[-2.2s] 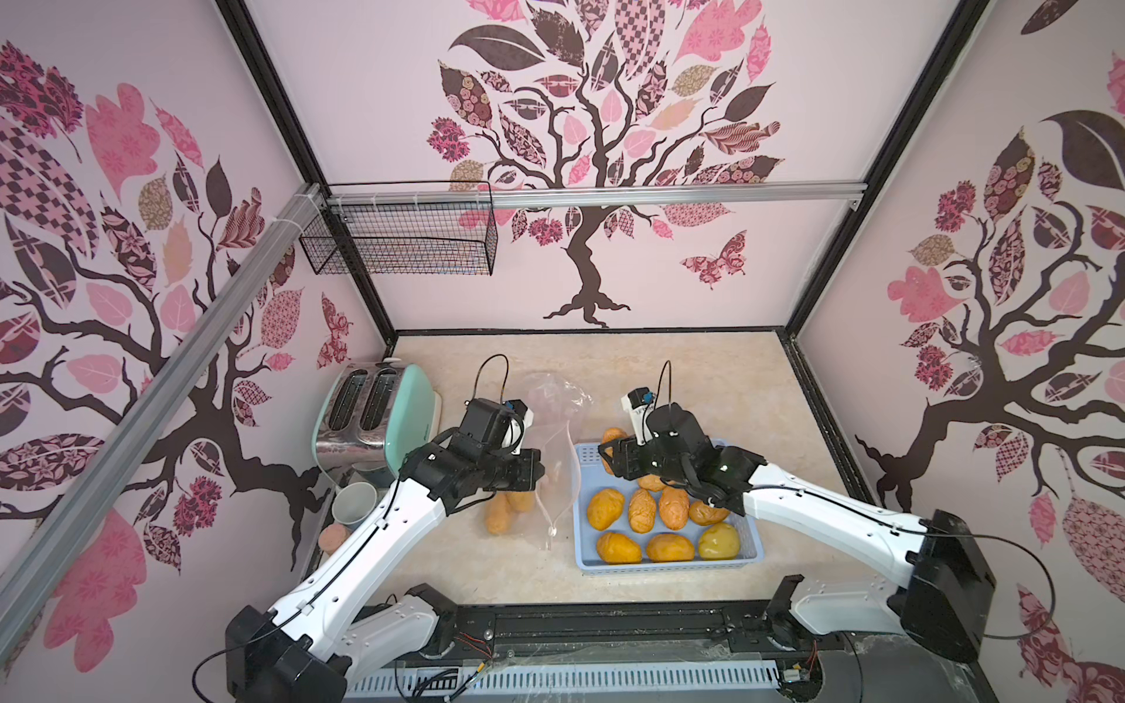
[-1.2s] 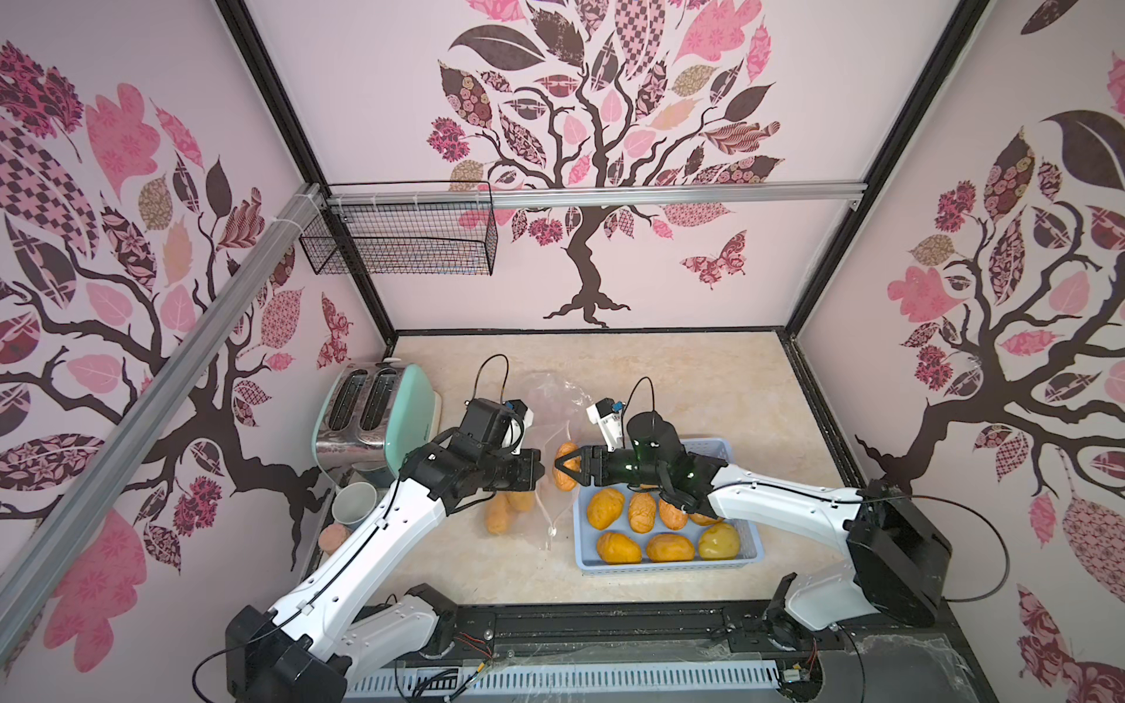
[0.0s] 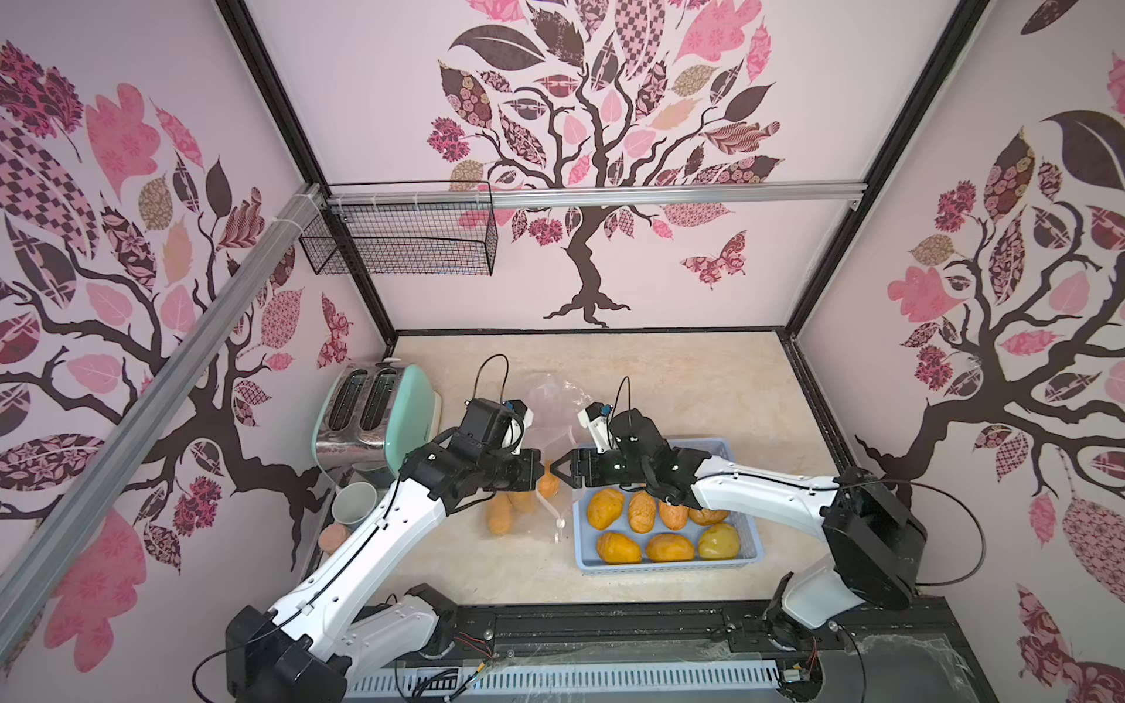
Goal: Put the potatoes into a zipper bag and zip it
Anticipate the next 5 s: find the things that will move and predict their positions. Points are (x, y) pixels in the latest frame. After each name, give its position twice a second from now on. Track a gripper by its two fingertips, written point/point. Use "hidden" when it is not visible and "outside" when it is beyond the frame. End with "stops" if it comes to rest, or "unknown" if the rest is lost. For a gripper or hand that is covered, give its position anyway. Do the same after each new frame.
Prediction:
yellow potato: (605, 508) (605, 508) (605, 508) (605, 508) (603, 510) (603, 513) (601, 506) (596, 485) (576, 481) (562, 489) (555, 494)
robot's right gripper: (550, 469)/(571, 467) (567, 465)/(589, 459) (598, 471)/(626, 462) (594, 493)/(624, 484) (590, 502)/(623, 493) (584, 506)/(613, 497) (587, 500)/(610, 493) (586, 472)/(608, 466) (564, 463)/(583, 459) (548, 469)/(568, 468) (539, 482)/(561, 480)

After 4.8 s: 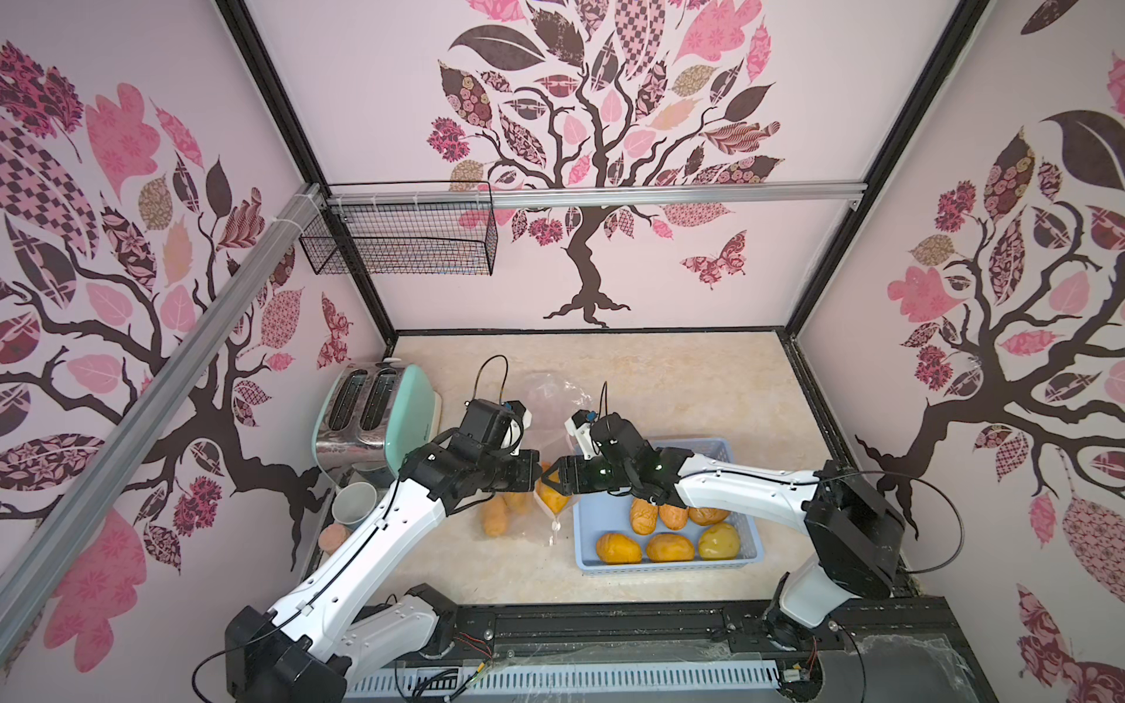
orange potato: (540, 480) (540, 478) (540, 478) (539, 478) (536, 478) (538, 480) (547, 483) (550, 496) (550, 499) (556, 473) (566, 440)
yellow potato: (556, 494) (554, 494) (550, 497) (546, 500) (529, 510) (529, 510) (527, 515) (528, 524) (529, 525) (541, 499) (557, 467)
tan potato: (494, 515) (492, 515) (492, 515) (490, 515) (483, 517) (485, 517) (499, 518) (502, 525) (501, 525) (520, 505) (543, 479)
dotted clear zipper bag: (527, 489) (526, 489) (526, 489) (524, 489) (519, 492) (520, 492) (534, 494) (536, 501) (534, 504) (541, 477) (551, 445)
robot's left gripper: (539, 472)/(540, 472) (539, 472)/(540, 472) (539, 473)/(539, 473) (539, 473)/(539, 473) (538, 474)/(539, 474) (534, 474)/(535, 474) (536, 475)/(537, 475) (532, 488)/(533, 488) (534, 489)/(534, 489) (500, 469)/(527, 470) (493, 469)/(525, 478)
robot's right gripper: (542, 478)/(563, 476) (535, 484)/(560, 483) (545, 485)/(564, 483) (549, 487)/(556, 486) (534, 500)/(543, 498) (561, 471)/(578, 459) (589, 470)/(612, 431) (585, 481)/(588, 436) (572, 488)/(566, 467) (563, 454)/(563, 453) (590, 396)/(591, 395)

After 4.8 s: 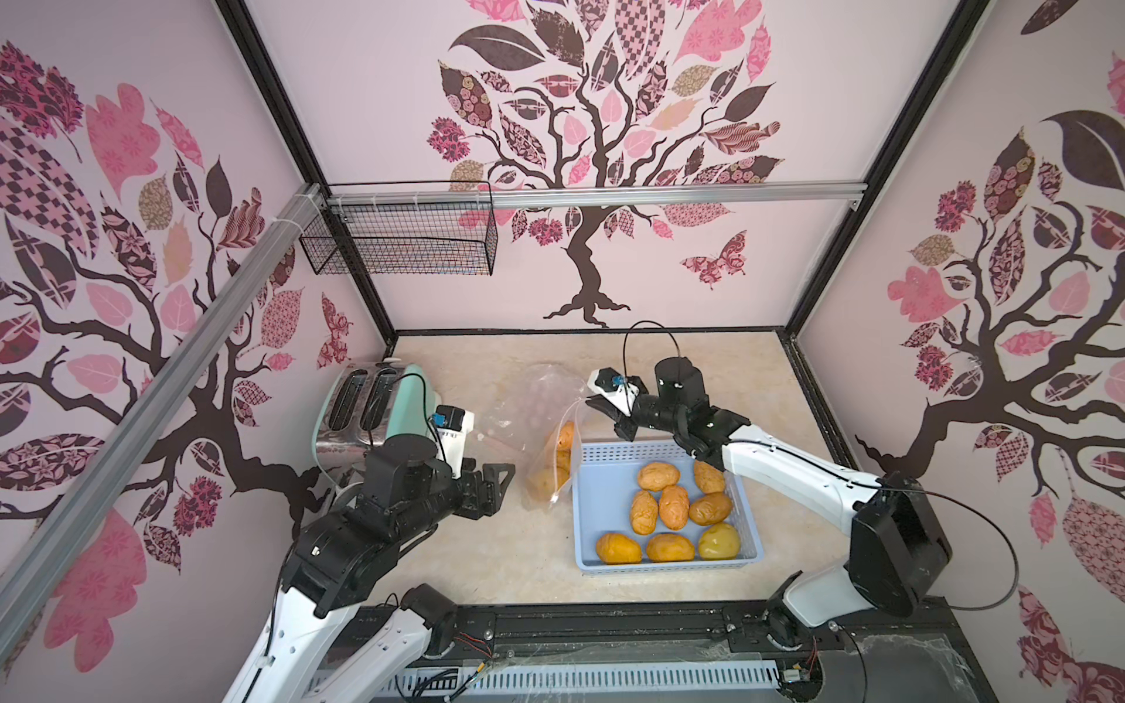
orange potato: (564, 445) (569, 434) (564, 434) (564, 434) (564, 432) (552, 439) (522, 490) (532, 505) (541, 519) (547, 523) (548, 525)
yellow potato: (557, 471) (557, 462) (554, 459) (557, 460) hidden hidden (519, 510) (519, 522) (520, 535) stops
tan potato: (541, 485) (545, 469) (540, 469) hidden hidden hidden (499, 517) (499, 534) (499, 552) stops
dotted clear zipper bag: (550, 450) (552, 438) (548, 438) (550, 438) (550, 438) (543, 448) (543, 487) (536, 503) (529, 519) stops
robot's left gripper: (479, 462)/(515, 468) (515, 475)/(540, 486) (525, 472)/(548, 478) (557, 485)/(577, 495) (550, 478)/(557, 481) (538, 464)/(539, 464) (508, 471)/(509, 472) (522, 499)/(523, 500) stops
robot's right gripper: (586, 403)/(586, 402) (594, 392)/(595, 391) (593, 390)/(593, 390) (592, 392)/(593, 391) (593, 393)/(593, 393) (584, 403)/(603, 386) (605, 409)/(621, 371) (574, 481)/(571, 446) (551, 498)/(542, 467) (542, 503)/(536, 485) (539, 506)/(534, 494)

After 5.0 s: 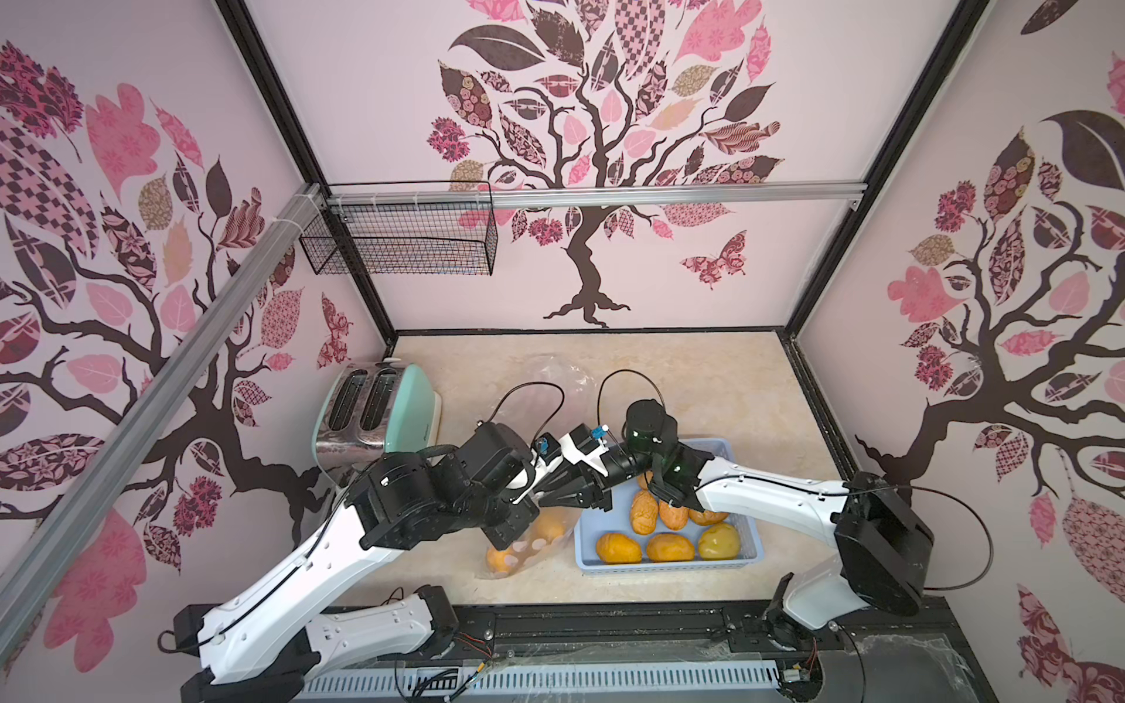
tan potato: (503, 559) (502, 559) (501, 559) (501, 559) (498, 558) (486, 568) (475, 571) (483, 571) stops
dotted clear zipper bag: (531, 527) (530, 527) (529, 527) (529, 528) (526, 531) (517, 542) (510, 546) (515, 547) stops
robot's left gripper: (528, 504)/(528, 505) (525, 504)/(526, 505) (524, 505)/(524, 506) (524, 505)/(525, 505) (518, 507)/(519, 508) (508, 509)/(508, 510) (500, 515)/(500, 515) (508, 505)/(528, 528) (514, 509)/(524, 520) (517, 511)/(518, 511) (513, 510)/(513, 511)

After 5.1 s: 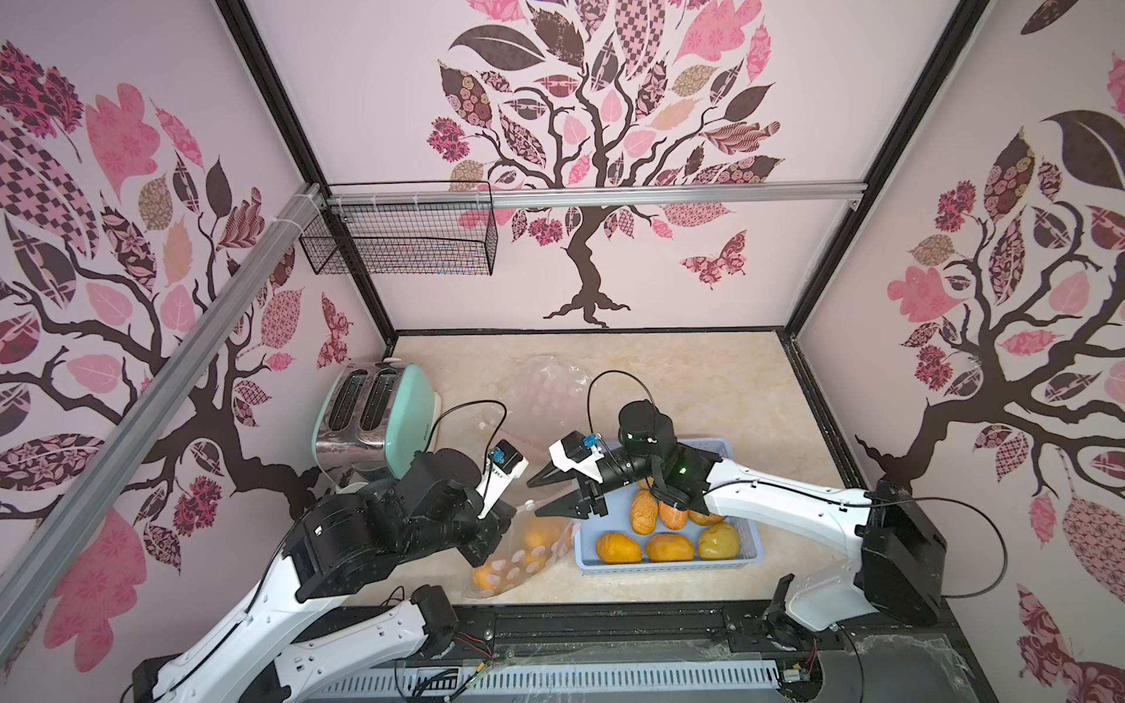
orange potato: (540, 536) (541, 535) (540, 534) (535, 532) (532, 534) (530, 539) (529, 543) (528, 542) (551, 493) (601, 436) (659, 394)
yellow potato: (517, 559) (517, 557) (515, 555) (508, 553) (507, 554) (510, 557) (513, 559) (512, 558) (548, 510) (608, 450) (665, 404)
tan potato: (487, 576) (487, 574) (485, 570) (474, 566) (469, 565) (468, 565) (467, 566) (465, 565) (518, 529) (592, 469) (656, 408)
dotted clear zipper bag: (519, 550) (519, 548) (517, 545) (511, 540) (509, 540) (510, 543) (511, 545) (510, 544) (532, 498) (584, 440) (645, 393)
robot's left gripper: (513, 510)/(514, 511) (513, 511)/(514, 512) (511, 510)/(512, 510) (492, 499)/(493, 500) (481, 501)/(482, 502) (476, 505)/(477, 506) (474, 508)/(474, 509) (475, 508)/(475, 509) (436, 468)/(464, 484) (441, 471)/(472, 484) (499, 482)/(526, 498)
robot's right gripper: (536, 514)/(529, 486) (529, 519)/(524, 503) (527, 513)/(525, 507) (521, 501)/(519, 496) (554, 507)/(554, 501) (592, 518)/(592, 512) (606, 525)/(606, 519) (607, 523)/(607, 518) (574, 474)/(576, 468) (613, 328)/(616, 326) (721, 304)/(725, 304)

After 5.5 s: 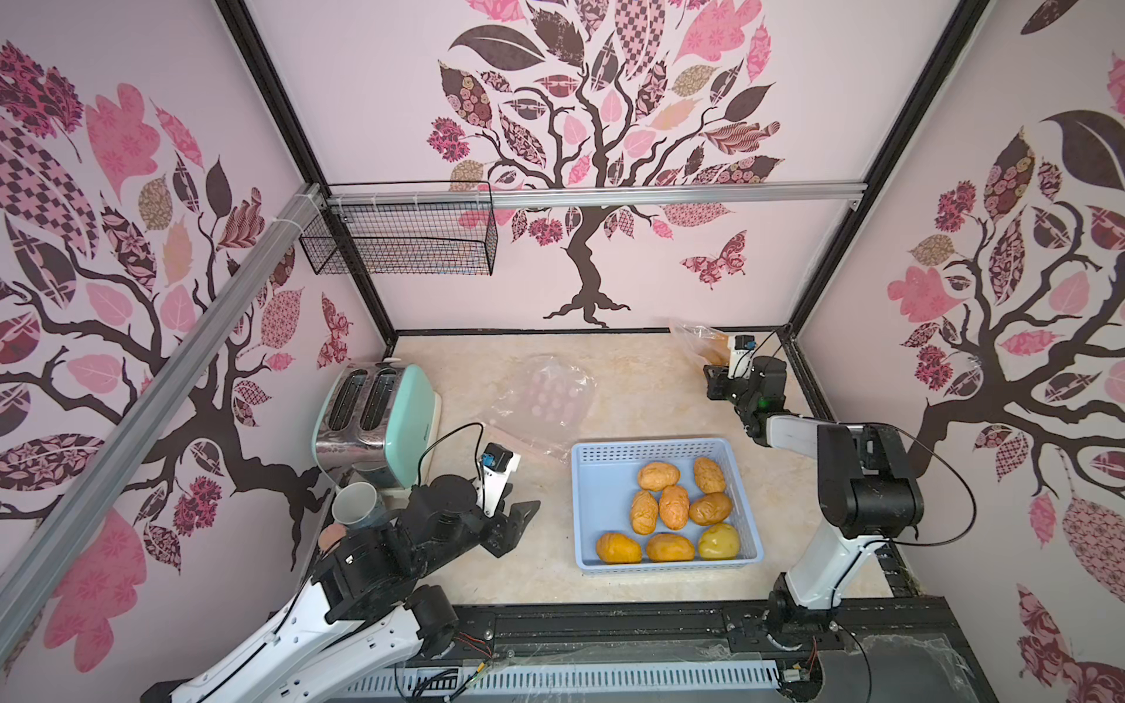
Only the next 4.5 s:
clear zipper bag: (541, 404) (541, 404) (541, 404) (541, 404) (543, 397) (543, 395) (543, 392) (543, 391) (545, 383) (545, 381)
robot's left gripper: (514, 487)/(539, 504) (504, 438)/(531, 457) (501, 444)/(515, 468) (518, 435)/(524, 457) (520, 434)/(522, 440) (520, 430)/(520, 431) (519, 418)/(526, 436) (522, 423)/(526, 435) (526, 416)/(526, 416) (523, 404)/(532, 426)
robot's right gripper: (705, 366)/(710, 367) (697, 373)/(718, 377) (689, 390)/(714, 388) (690, 392)/(720, 388) (687, 392)/(716, 385) (686, 393)/(714, 385) stops

